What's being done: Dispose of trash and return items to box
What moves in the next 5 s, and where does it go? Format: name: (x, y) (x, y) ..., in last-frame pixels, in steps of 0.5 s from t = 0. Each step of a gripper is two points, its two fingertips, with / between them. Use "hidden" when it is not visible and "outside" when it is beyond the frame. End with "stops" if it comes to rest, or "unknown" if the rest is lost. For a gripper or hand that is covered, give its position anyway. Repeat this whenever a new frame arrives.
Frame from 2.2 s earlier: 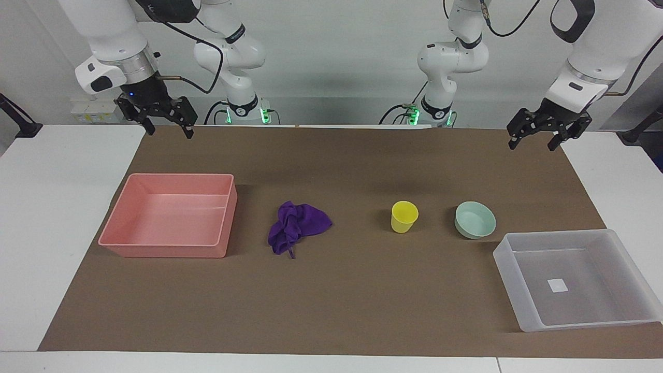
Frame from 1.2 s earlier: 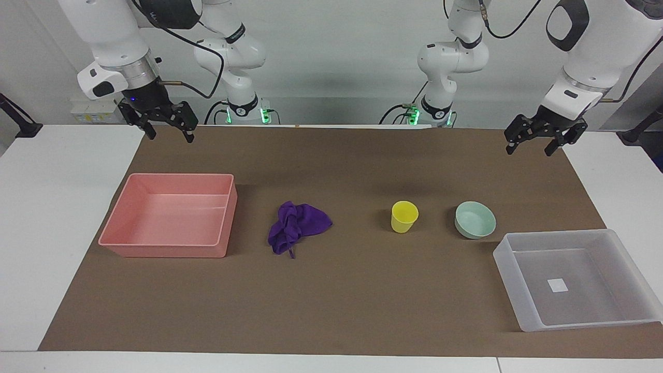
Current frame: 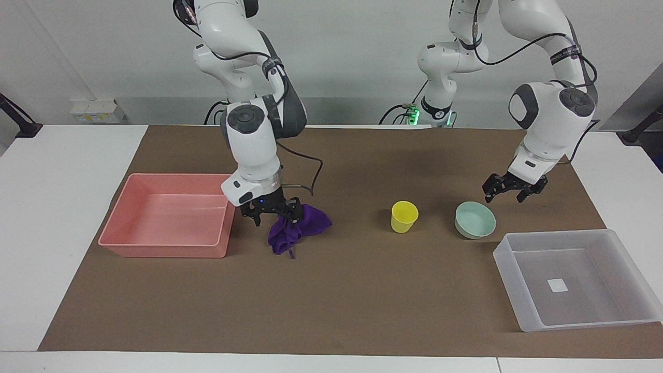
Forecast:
purple cloth: (297, 226) (297, 226) (297, 226) (298, 227) (287, 212) (256, 181) (181, 168) (171, 194) (187, 210) (190, 216) (191, 218)
pale green bowl: (476, 220) (476, 220) (476, 220) (471, 222) (493, 219) (527, 227) (561, 270) (562, 284) (555, 287) stops
robot's left gripper: (489, 202)/(518, 201) (479, 217)/(506, 216) (478, 226)/(494, 225) (486, 224)/(487, 224) (504, 215)/(506, 215) (545, 228)/(546, 227) (577, 269)/(578, 269) (576, 282)/(577, 282) (567, 284)/(567, 284) (566, 283)/(585, 277) (540, 246)/(572, 244)
robot's right gripper: (259, 223)/(290, 226) (265, 228)/(294, 229) (275, 227)/(303, 226) (284, 227)/(293, 227) (285, 215)/(287, 216) (250, 169)/(252, 169) (172, 157)/(174, 157) (161, 187)/(164, 187) (179, 209)/(181, 210) (171, 208)/(191, 212) (165, 175)/(198, 180)

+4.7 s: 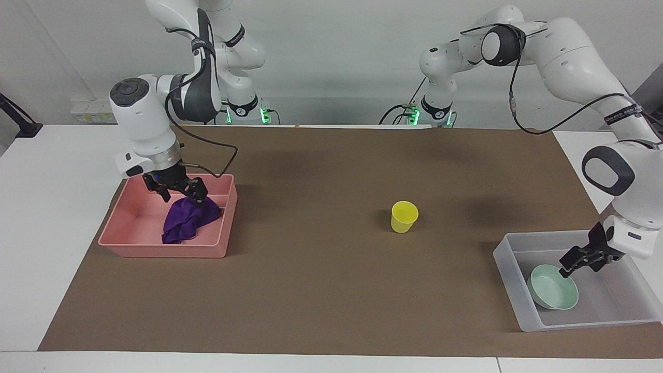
yellow cup: (404, 217) (404, 217) (404, 217) (404, 217) (406, 218) (439, 223) (505, 238) (551, 259) (564, 275) (559, 279) (555, 280)
robot's left gripper: (566, 274)/(593, 268) (513, 233)/(547, 232) (431, 218)/(462, 219) (408, 213)/(435, 215) (411, 219)/(416, 220) (440, 224)/(441, 224) (527, 236)/(528, 236) (576, 257)/(577, 257) (578, 273)/(579, 272) (570, 278)/(571, 277) (567, 274)/(591, 270)
robot's right gripper: (170, 200)/(198, 206) (157, 159)/(192, 164) (150, 139)/(186, 143) (150, 133)/(186, 137) stops

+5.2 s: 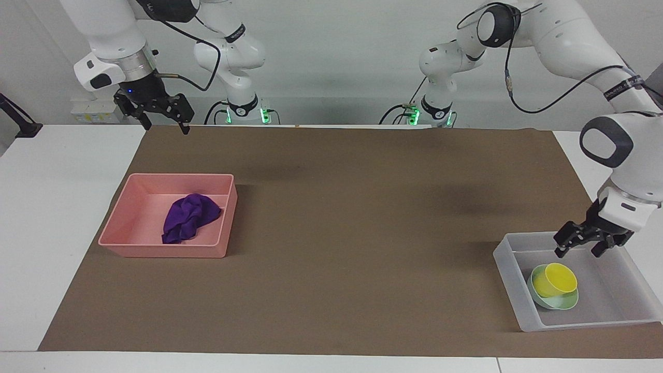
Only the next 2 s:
robot's left gripper: (560, 254)/(594, 253) (504, 195)/(542, 199) (494, 156)/(532, 160) (502, 150)/(539, 153) unknown

